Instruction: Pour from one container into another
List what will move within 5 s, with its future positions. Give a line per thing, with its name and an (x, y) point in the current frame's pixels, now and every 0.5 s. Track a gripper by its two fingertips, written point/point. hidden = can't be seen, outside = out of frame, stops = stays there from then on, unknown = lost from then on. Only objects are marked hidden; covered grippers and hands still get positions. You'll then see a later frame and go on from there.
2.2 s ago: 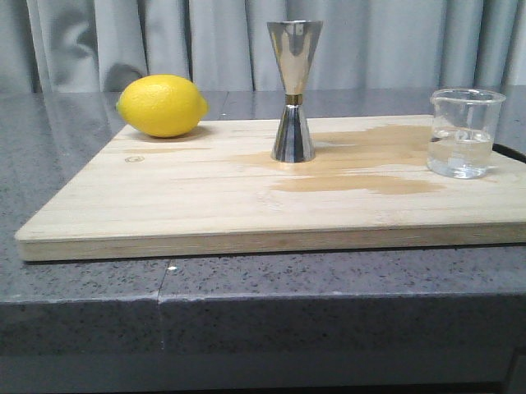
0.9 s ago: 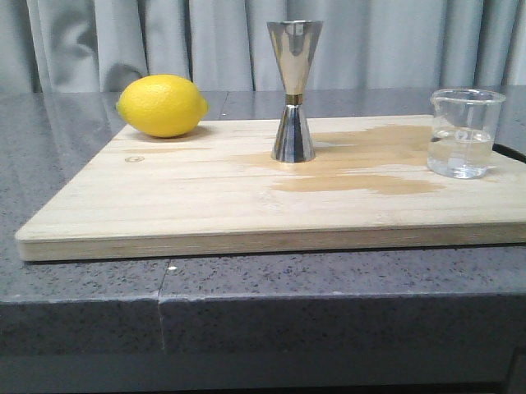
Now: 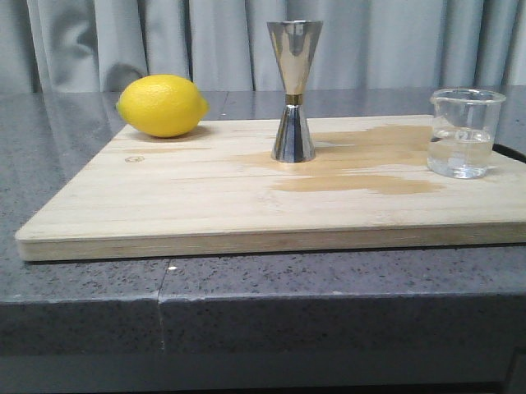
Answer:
steel jigger: (294, 91) (294, 91) (294, 91) (294, 91) (294, 91) (294, 91) (294, 91) (298, 90) (312, 85) (327, 58) (319, 26)
robot's left gripper: outside outside outside outside (197, 30)/(226, 32) (252, 94)/(288, 98) (284, 97)/(321, 101) (303, 98)/(317, 100) (314, 77)/(327, 78) (336, 75)/(348, 76) outside

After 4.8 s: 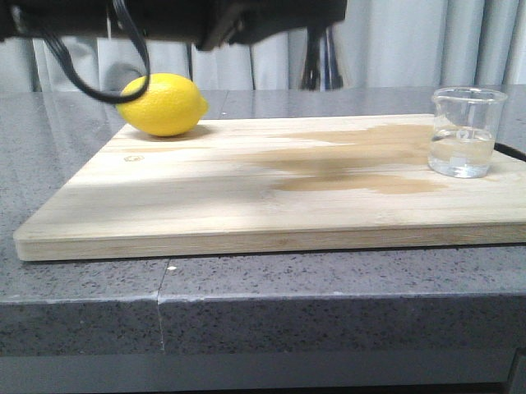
steel jigger: (322, 29) (313, 21) (308, 17) (308, 18) (308, 18) (308, 19) (307, 20) (307, 20) (306, 21) stops
small glass beaker: (464, 133) (464, 133) (464, 133) (464, 133) (464, 133) (464, 129) (465, 117) (431, 4) hidden hidden hidden
robot's left gripper: (329, 0)/outside outside outside stops
robot's right gripper: outside outside (489, 167)/outside (472, 172)/(521, 163) (454, 171)/(501, 165) (457, 169)/(492, 164) (457, 156)/(492, 151) (435, 19)/(470, 8) outside outside outside

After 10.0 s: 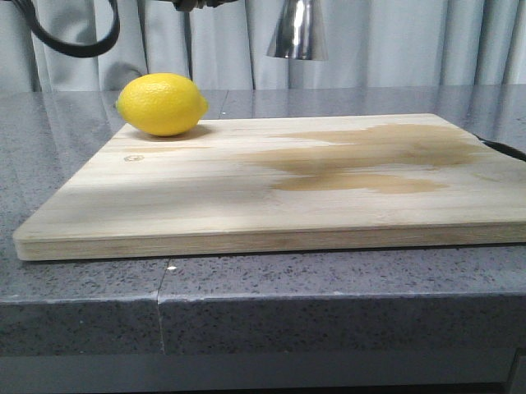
small glass beaker: hidden hidden hidden hidden hidden hidden hidden hidden hidden (398, 77) (399, 108)
robot's right gripper: outside outside outside outside outside outside outside outside (415, 33)/(448, 21) (397, 121)/(427, 115) (399, 141)/(429, 135)

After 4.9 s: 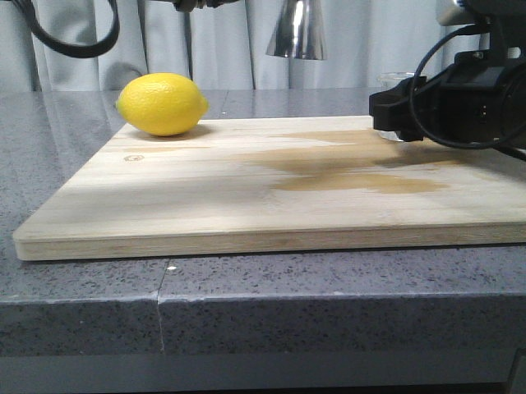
steel jigger: (299, 21) (299, 21) (299, 21) (299, 21) (300, 26) (300, 33) (289, 44) (283, 71) (284, 85) stops
robot's left gripper: outside outside outside outside outside outside (299, 34)/(308, 32) (292, 80)/(300, 80) (294, 88)/(302, 89) (294, 87)/(302, 88) (297, 96)/(305, 97)
robot's right gripper: (398, 140)/(429, 135) (397, 131)/(431, 126) (393, 125)/(436, 118) (397, 90)/(446, 83) outside outside stops

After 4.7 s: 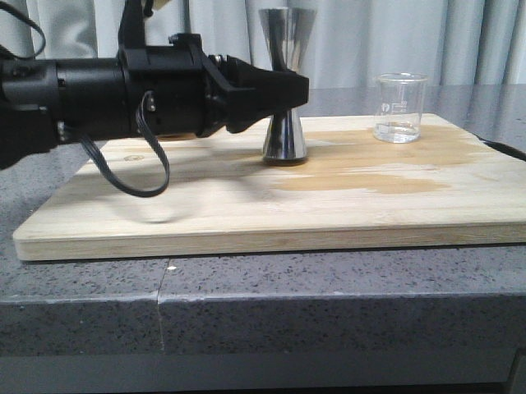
robot's left gripper: (296, 89)/(304, 90) (297, 96)/(305, 96) (299, 97)/(306, 98) (298, 96)/(311, 98) (293, 96)/(320, 100) (298, 105)/(323, 112) (288, 108)/(312, 120) (279, 82)/(301, 96) (247, 60)/(266, 74) outside outside

